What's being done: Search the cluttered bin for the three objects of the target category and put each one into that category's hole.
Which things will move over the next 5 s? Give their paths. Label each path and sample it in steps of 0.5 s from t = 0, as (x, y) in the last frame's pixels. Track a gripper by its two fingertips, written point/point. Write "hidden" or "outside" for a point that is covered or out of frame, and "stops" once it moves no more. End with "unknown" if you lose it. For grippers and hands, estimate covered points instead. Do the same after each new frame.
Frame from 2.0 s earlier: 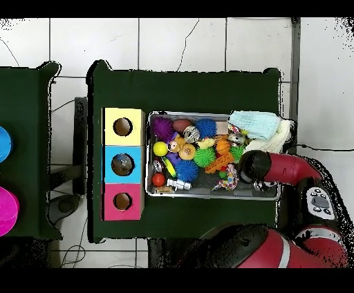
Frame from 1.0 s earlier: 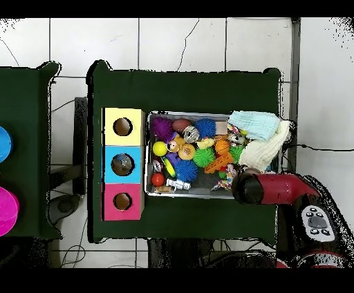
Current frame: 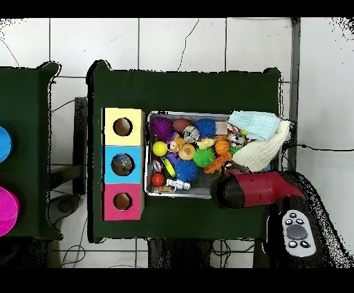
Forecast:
brown toy football: (181, 125) (181, 125) (181, 125) (181, 125) (181, 125) (182, 125) (186, 125) (192, 124) (198, 122) stops
blue spiky ball: (205, 128) (205, 128) (205, 128) (205, 128) (205, 128) (205, 128) (206, 128) (209, 127) (213, 126) (213, 127) (211, 129)
yellow smiley ball: (160, 149) (160, 149) (160, 149) (160, 149) (160, 149) (160, 148) (163, 145) hidden (175, 143) stops
small orange basketball: (222, 147) (222, 147) (222, 145) (222, 143) (222, 144) (222, 145) (222, 145) (224, 146) (227, 147) (229, 151) hidden
pale yellow plush toy: (205, 143) (205, 143) (205, 143) (205, 143) (205, 143) (205, 143) (206, 143) (213, 142) (218, 140) (228, 135) (228, 137)
gripper: (237, 163)/(247, 167) (231, 156)/(241, 160) (229, 145)/(240, 149) (213, 136)/(222, 141) (188, 132)/(197, 137) (168, 141)/(177, 146) (167, 150)/(175, 155) (184, 131)/(193, 136) (192, 126)/(201, 129) (214, 148)/(222, 154) (218, 176)/(225, 183)

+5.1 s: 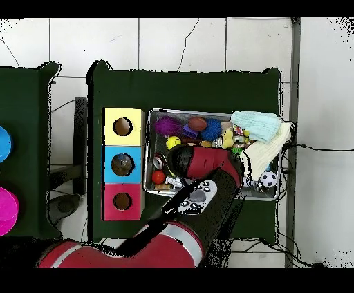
blue spiky ball: (185, 169) (185, 169) (184, 168) (181, 167) (176, 165) (167, 164) (167, 164) (167, 166) stops
green spiky ball: hidden hidden (202, 159) (197, 160) (191, 163) (185, 166) (187, 167) (188, 167) (188, 167) hidden hidden
small orange basketball: hidden hidden (221, 160) (216, 161) hidden hidden (205, 173) (203, 174) (203, 174) hidden hidden
red ball: (159, 177) (159, 177) (158, 177) (157, 174) (157, 163) (155, 157) (155, 156) (155, 157) (156, 161) stops
silver toy robot: (177, 182) (177, 182) (177, 182) (173, 182) (162, 180) (154, 180) hidden hidden hidden hidden hidden
gripper: (219, 179)/(225, 187) (217, 178)/(223, 187) (204, 166)/(210, 174) (199, 169)/(205, 177) (187, 171)/(190, 180) (159, 176)/(163, 185) (157, 175)/(163, 183) (157, 175)/(166, 179) (173, 176)/(182, 181) (194, 173)/(203, 178) (208, 165)/(217, 170)

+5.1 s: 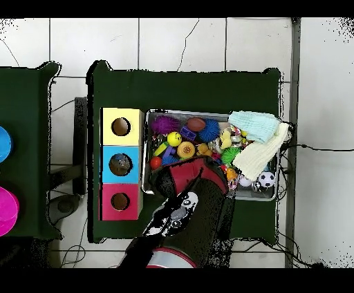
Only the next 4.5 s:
cream knitted cloth: (260, 153) (261, 153) (264, 152) (266, 152) (268, 151) (266, 152) (260, 154) (250, 155) (236, 156) (228, 157)
gripper: (212, 164)/(221, 168) (228, 154)/(237, 157) (238, 153)/(247, 156) (246, 150)/(254, 153) (252, 150)/(256, 152) (254, 153)/(254, 153) (243, 157)/(243, 157) (224, 156)/(224, 156) (202, 161)/(202, 161) (178, 166)/(178, 166)

